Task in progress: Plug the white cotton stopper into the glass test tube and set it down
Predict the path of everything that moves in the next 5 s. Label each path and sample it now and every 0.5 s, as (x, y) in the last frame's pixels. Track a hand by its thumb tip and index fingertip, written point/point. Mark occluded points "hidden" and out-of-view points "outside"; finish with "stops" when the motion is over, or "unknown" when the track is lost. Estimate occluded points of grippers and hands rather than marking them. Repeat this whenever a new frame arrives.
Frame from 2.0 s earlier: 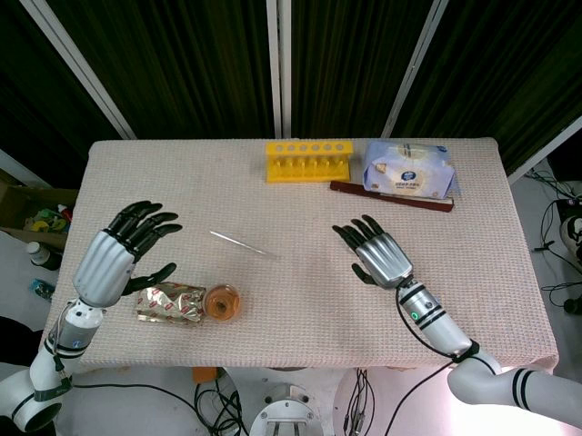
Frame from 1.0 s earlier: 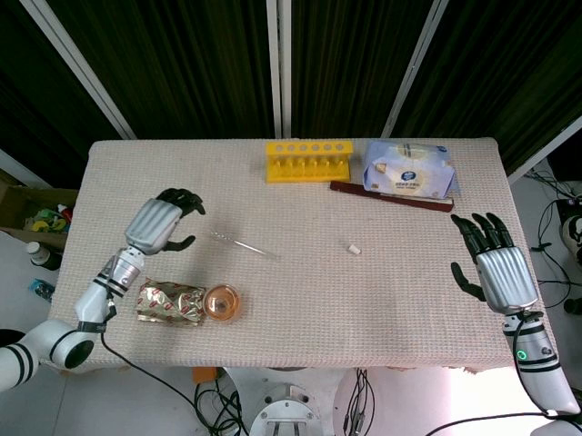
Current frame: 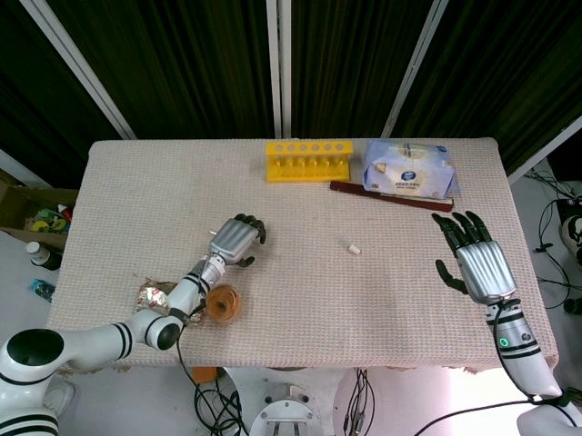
glass test tube: (244, 244) (243, 244) (235, 240) (226, 237) (219, 238) (215, 241) (214, 241) (216, 241) (212, 241) stops
white cotton stopper: (355, 249) (355, 249) (355, 249) (355, 249) (355, 249) (355, 249) (361, 253) (369, 256) (368, 252) stops
left robot hand: (253, 259)/(263, 243) (249, 255)/(257, 241) (248, 247)/(253, 237) (244, 244)/(248, 235) (240, 246)/(244, 237) (238, 249)/(243, 239) (237, 249)/(242, 239) (239, 249)/(244, 239) (236, 249)/(240, 240) stops
right robot hand: (437, 261)/(432, 214) (437, 262)/(432, 216) (439, 264)/(433, 218) (420, 264)/(408, 223) (383, 259)/(369, 231) (358, 256)/(347, 243) (366, 258)/(355, 246) (373, 262)/(363, 251) (371, 258)/(362, 243) (366, 257)/(358, 243) (366, 256)/(361, 245)

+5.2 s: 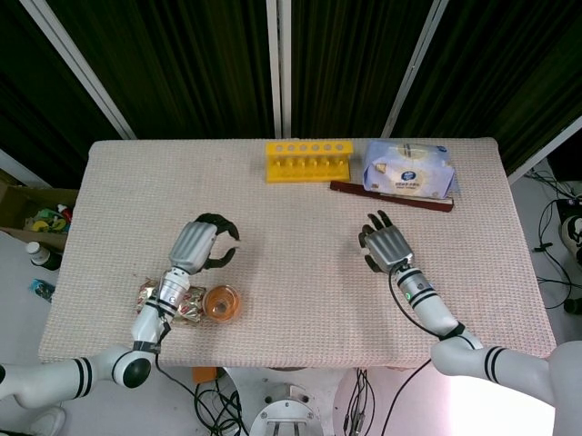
glass test tube: (210, 241) (196, 233) (215, 235) (242, 239) (252, 240) (255, 241) (256, 241) (256, 241) (255, 239) (250, 236) (239, 230)
white cotton stopper: (366, 251) (366, 243) (345, 235) (317, 233) (305, 233) (296, 232) (291, 232) (290, 232) (291, 232) (286, 231) (274, 232)
left robot hand: (235, 249)/(238, 240) (220, 239)/(224, 230) (236, 243)/(241, 234) (262, 243)/(266, 233) (271, 243)/(275, 233) (274, 243)/(278, 232) (276, 243)/(280, 232) (277, 242)/(281, 231) (276, 241)/(279, 231) (270, 239)/(274, 229) (254, 235)/(258, 225)
right robot hand: (366, 255)/(362, 246) (366, 248)/(362, 238) (348, 240)/(343, 229) (320, 239)/(313, 227) (309, 238)/(302, 227) (300, 237)/(293, 225) (297, 237)/(289, 225) (296, 236)/(288, 225) (297, 237)/(286, 222) (307, 237)/(290, 209) (349, 235)/(338, 194)

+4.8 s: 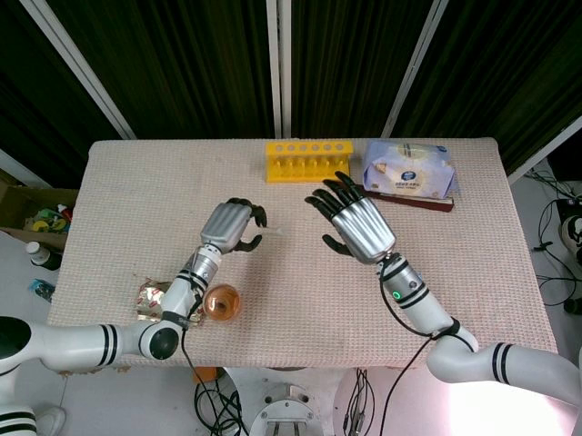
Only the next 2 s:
glass test tube: (240, 232) (242, 230) (252, 233) stops
white cotton stopper: (276, 231) (277, 235) (289, 239) stops
left robot hand: (261, 236)/(265, 226) (251, 237)/(256, 224) (258, 244)/(265, 224) (224, 233)/(229, 199) (94, 254)/(85, 212)
right robot hand: (324, 236)/(306, 199) (374, 234)/(370, 191) (387, 235)/(384, 192) (416, 241)/(415, 196) (477, 267)/(487, 217)

